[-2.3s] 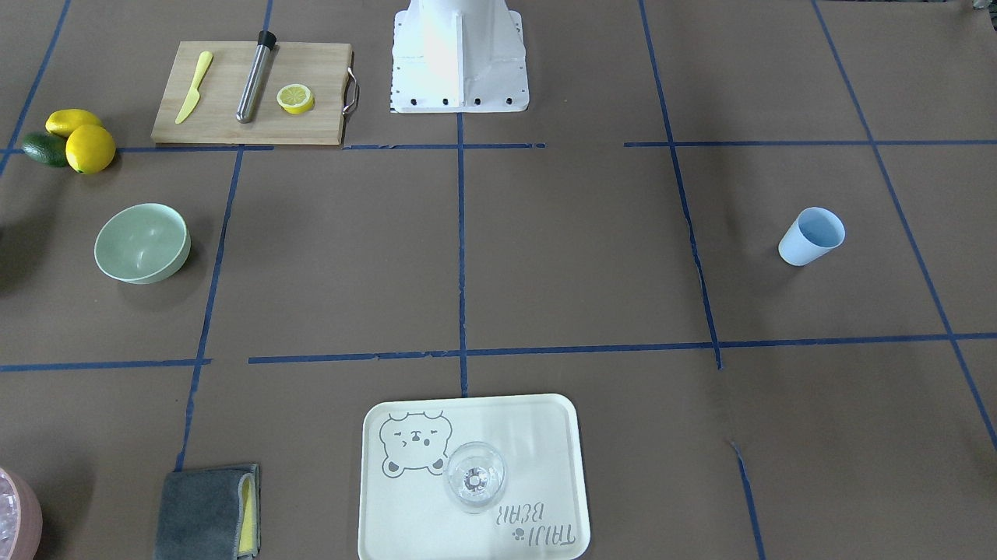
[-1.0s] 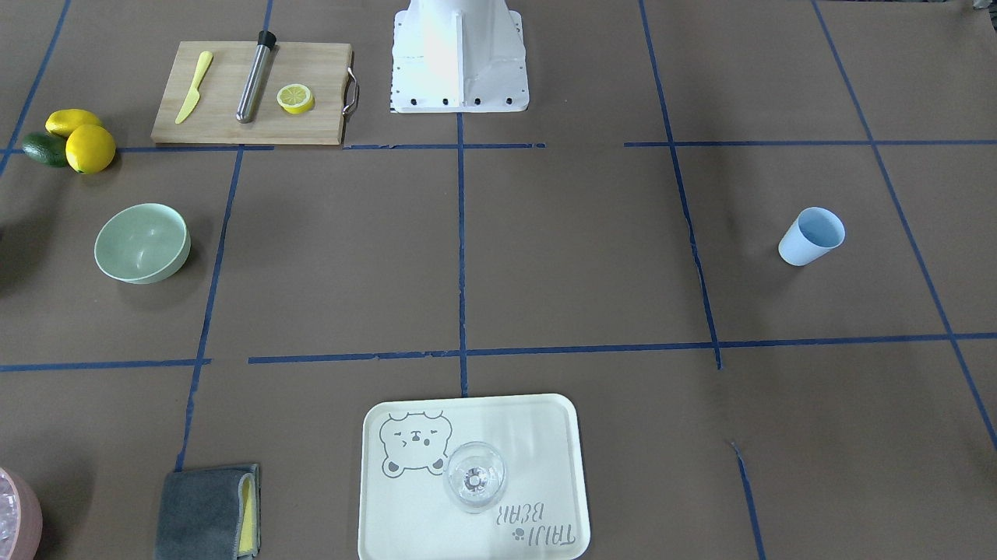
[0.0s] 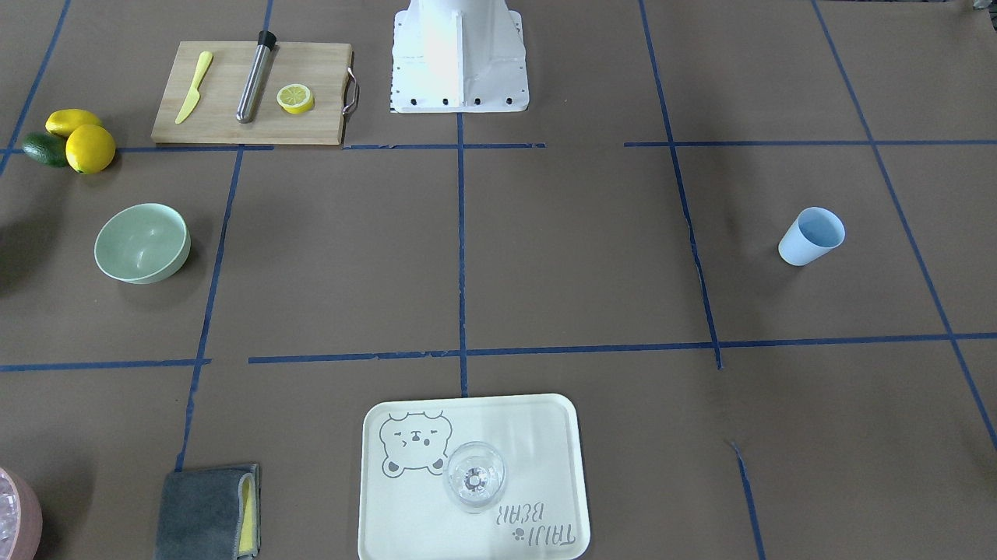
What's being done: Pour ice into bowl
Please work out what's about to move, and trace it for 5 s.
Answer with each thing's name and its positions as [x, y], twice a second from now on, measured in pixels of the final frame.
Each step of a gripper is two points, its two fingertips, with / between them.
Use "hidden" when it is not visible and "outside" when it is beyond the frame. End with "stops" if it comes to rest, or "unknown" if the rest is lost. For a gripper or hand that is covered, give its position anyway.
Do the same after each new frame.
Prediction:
green bowl: [142, 244] [142, 244] [142, 244] [142, 244] [142, 244] [142, 244] [142, 244] [153, 240] [176, 242] [267, 244] [375, 246]
robot's right gripper: outside outside outside outside [94, 219]/[34, 236] [136, 240]/[85, 250] [131, 245]/[88, 253] [117, 251]/[114, 252] [152, 255]/[149, 256] [264, 252]/[261, 252] [390, 246]/[387, 246]

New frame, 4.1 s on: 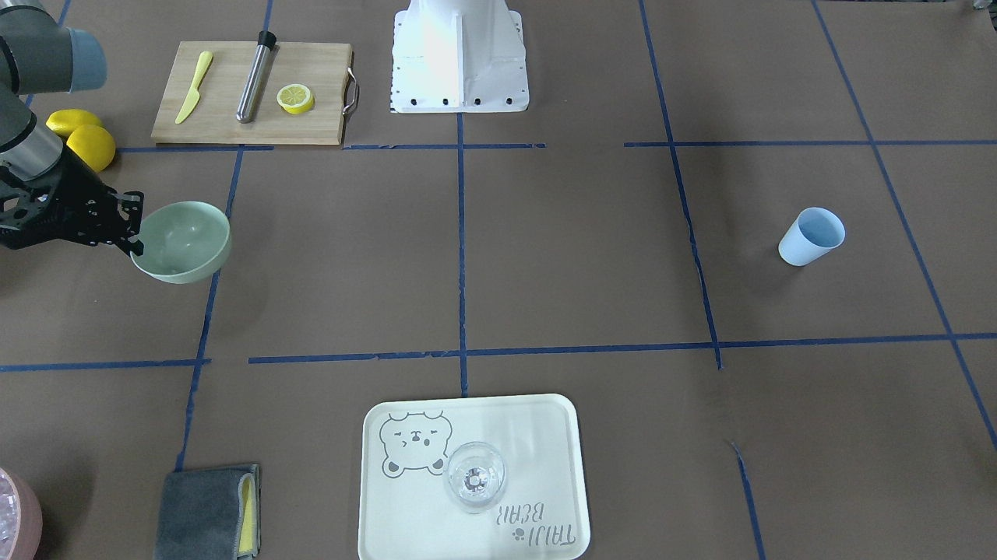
green bowl: [181, 243] [289, 245] [398, 247] [507, 249] stops
robot's left gripper: outside outside outside outside outside outside outside outside outside outside/[967, 211] [947, 229]/[884, 212]
robot's right gripper: [170, 258]/[167, 259] [290, 248]/[288, 248] [414, 249]/[411, 249] [473, 249]/[470, 249] [473, 249]/[469, 248] [474, 265]/[424, 263] [335, 282]/[268, 289] [128, 306]/[50, 327] outside outside outside

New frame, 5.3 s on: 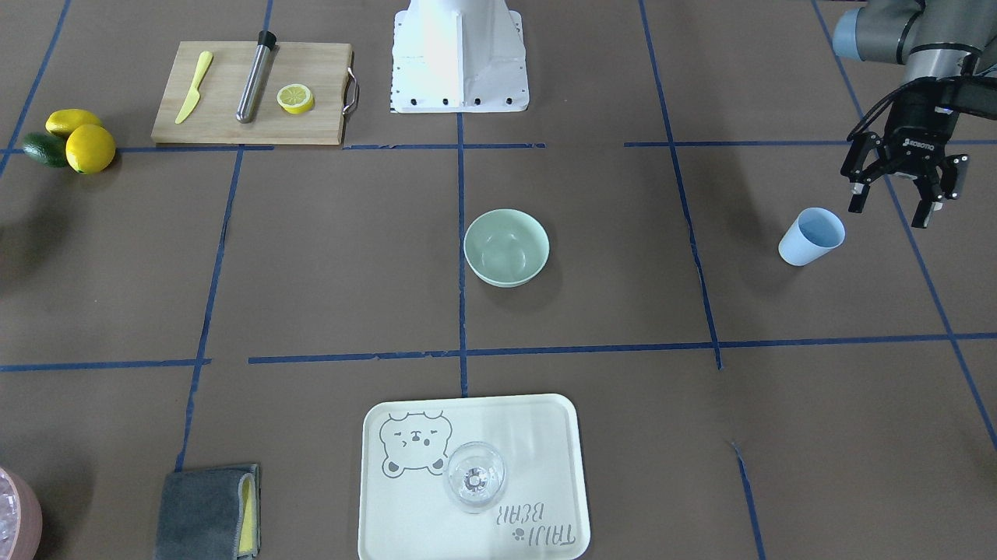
robot's left gripper: [920, 226]/[860, 214] [886, 223]/[829, 217] [878, 220]/[823, 218] [861, 218]/[807, 218] [846, 224]/[793, 224] [831, 236]/[780, 236] [834, 240]/[782, 241] [833, 240]/[782, 242] [828, 242]/[777, 243] [836, 245]/[785, 247] [841, 247]/[791, 249]

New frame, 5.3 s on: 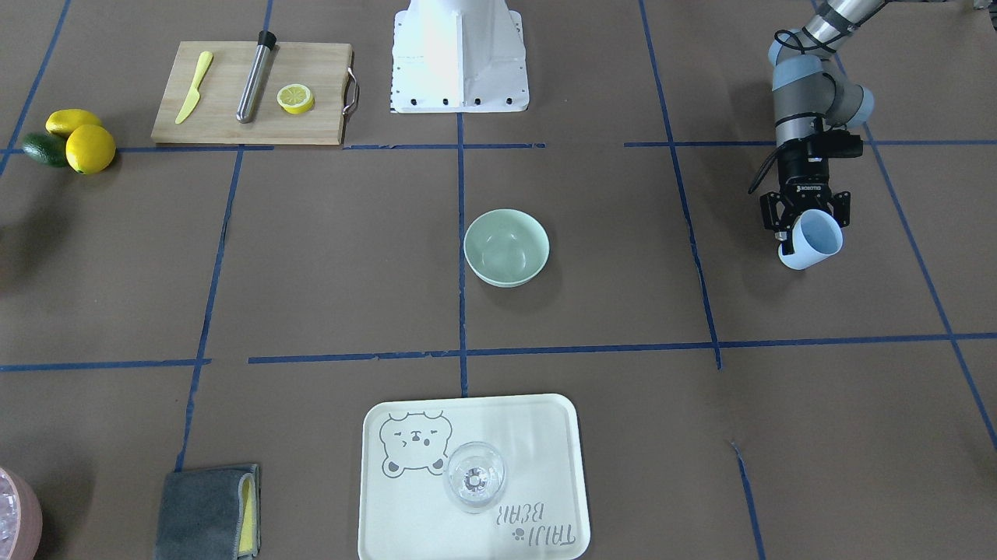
light blue cup: [810, 240] [793, 237] [776, 234] [741, 238] [654, 264] [592, 275] [573, 260] [561, 251] [559, 250] stops
ice cubes: hidden hidden hidden [762, 236] hidden hidden hidden hidden [505, 247] stops
robot's left gripper: [828, 253]/[791, 254] [816, 250]/[777, 249] [806, 252]/[761, 247] [770, 259]/[724, 252] [675, 299]/[633, 293] [604, 301]/[571, 295] [572, 274]/[558, 275] [560, 268]/[564, 272] [550, 263]/[566, 270] stops

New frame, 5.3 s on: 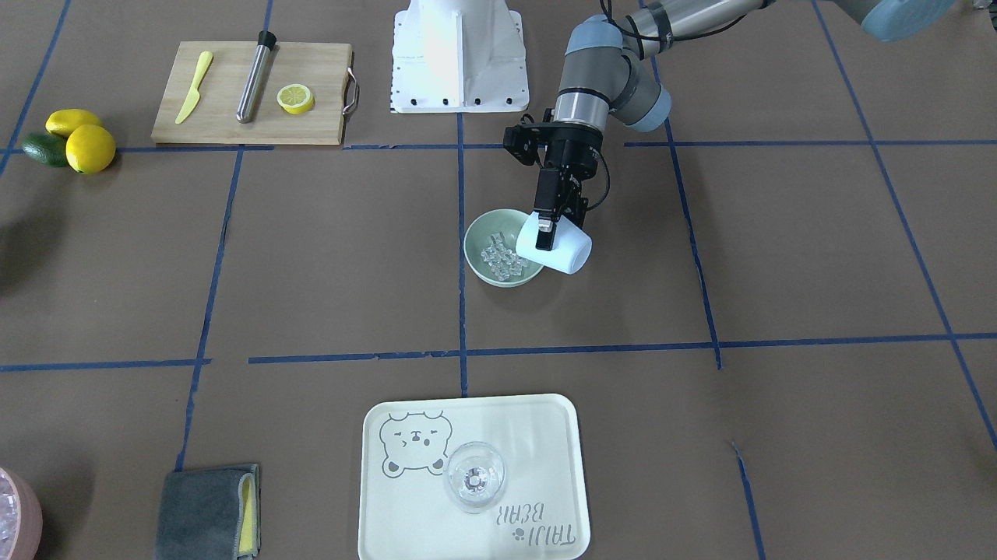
light blue cup: [553, 244] [600, 265] [649, 283] [722, 264] [791, 246] [845, 229] [881, 218] [868, 224] [854, 231] [832, 236] [825, 236]
robot's left gripper: [546, 255]/[561, 264] [577, 267]/[583, 276] [657, 309]/[641, 303] [757, 296]/[722, 286] [816, 263]/[771, 249] [874, 235]/[831, 221] [906, 238]/[865, 229] [899, 245]/[860, 238] [870, 249]/[832, 245] [846, 253]/[808, 251] [838, 251]/[800, 249]

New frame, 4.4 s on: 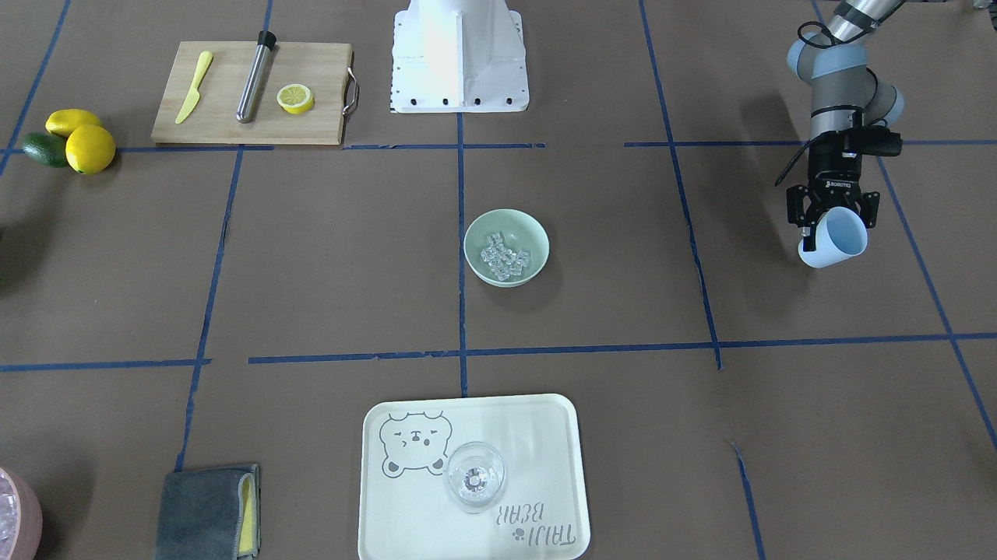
robot's left gripper: [851, 253]/[813, 251] [840, 252]/[802, 249] [834, 251]/[797, 248] [835, 250]/[797, 247] [854, 243]/[803, 241] [863, 238]/[810, 236] [838, 235]/[784, 228] [869, 255]/[808, 240] [970, 272]/[893, 258] outside/[995, 269] outside

